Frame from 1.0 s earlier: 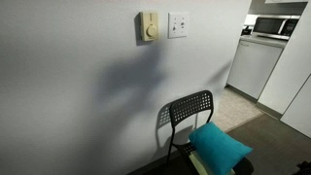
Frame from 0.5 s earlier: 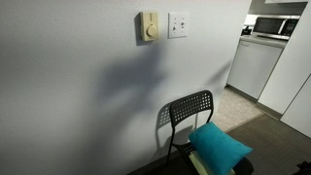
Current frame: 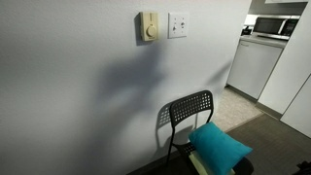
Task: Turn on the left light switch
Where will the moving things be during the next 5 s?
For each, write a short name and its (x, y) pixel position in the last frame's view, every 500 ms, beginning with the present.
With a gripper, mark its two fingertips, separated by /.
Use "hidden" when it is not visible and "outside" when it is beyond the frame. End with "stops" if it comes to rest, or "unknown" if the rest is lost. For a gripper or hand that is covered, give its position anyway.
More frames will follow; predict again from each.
gripper: outside outside (309, 54)/outside (292, 51)/(296, 61) (281, 51)/(283, 62) (240, 47)/(241, 61) (217, 38)/(220, 54) (216, 37)/(220, 54) (213, 34)/(217, 50) (203, 34)/(206, 51) (194, 35)/(197, 51)

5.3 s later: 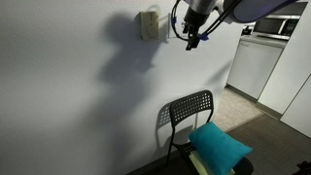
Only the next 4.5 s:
gripper: (185, 34)/(188, 49) (176, 32)/(181, 47) (175, 34)/(179, 48) (175, 33)/(180, 48) (174, 32)/(180, 47) (175, 32)/(180, 47) (175, 30)/(181, 45) (175, 27)/(180, 42) (175, 26)/(180, 41) (183, 17)/(186, 32)

